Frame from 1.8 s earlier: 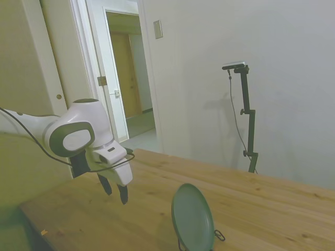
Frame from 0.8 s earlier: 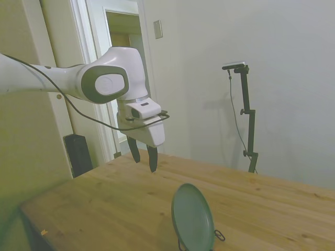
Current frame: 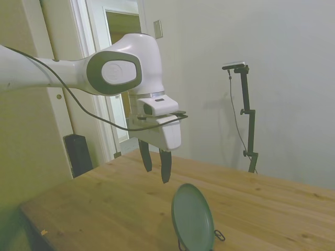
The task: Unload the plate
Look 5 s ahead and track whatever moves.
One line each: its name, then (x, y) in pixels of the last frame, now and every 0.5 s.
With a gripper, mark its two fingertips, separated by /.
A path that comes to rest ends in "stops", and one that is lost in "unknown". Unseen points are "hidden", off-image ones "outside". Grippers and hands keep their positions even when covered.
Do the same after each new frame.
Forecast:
gripper: (167, 180)/(151, 170) (187, 191)/(164, 181) (205, 194)/(178, 185) (200, 197)/(174, 185) (193, 198)/(167, 183) (195, 212)/(168, 194) (199, 211)/(171, 194) (191, 203)/(166, 189) (186, 198)/(161, 185) (180, 195)/(165, 187) (177, 193)/(172, 190)

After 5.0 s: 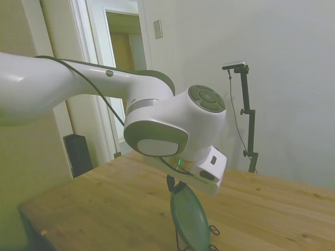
green plate: (191, 218) (192, 217) (193, 207) (192, 183) (186, 151) (187, 159) (190, 177) (189, 186) stops
gripper: (177, 193)/(172, 190) (175, 191)/(175, 191) (175, 184)/(175, 184) (171, 158)/(171, 158) (167, 126)/(167, 126) (175, 139)/(175, 139) (176, 162)/(175, 162) (171, 182)/(171, 182) (173, 182)/(173, 182) (164, 164)/(164, 164) (154, 159)/(151, 158)

